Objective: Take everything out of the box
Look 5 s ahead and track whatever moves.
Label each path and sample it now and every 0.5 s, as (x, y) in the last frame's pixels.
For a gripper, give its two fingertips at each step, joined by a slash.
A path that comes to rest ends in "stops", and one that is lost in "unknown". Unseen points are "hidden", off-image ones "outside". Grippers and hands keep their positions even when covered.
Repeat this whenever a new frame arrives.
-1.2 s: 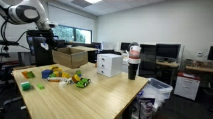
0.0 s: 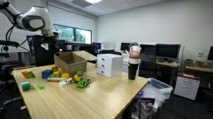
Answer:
brown cardboard box: (72, 63) (73, 65) (73, 67) (72, 69) stops
yellow block: (66, 75) (65, 76) (62, 76) (59, 77) stops
orange and white marker: (57, 79) (56, 80) (54, 81) (53, 81) stops
green and yellow block: (56, 75) (55, 75) (52, 76) (50, 76) stops
yellow toy vehicle: (56, 70) (56, 70) (55, 71) (53, 71) stops
green and blue block: (79, 74) (81, 75) (83, 76) stops
gripper: (58, 56)/(58, 55) (60, 58)/(59, 58) (59, 61)/(59, 60) (58, 62)/(57, 61) (58, 61)/(57, 61) (59, 58)/(56, 57) (57, 54)/(51, 53) (57, 47)/(50, 47) (59, 41)/(50, 41) (62, 35)/(55, 36) (56, 31)/(53, 35)

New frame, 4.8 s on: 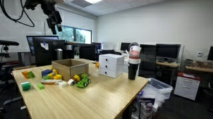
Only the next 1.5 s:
gripper: (60, 31)/(55, 35) (54, 32)/(51, 36) (54, 32)/(51, 36) unknown

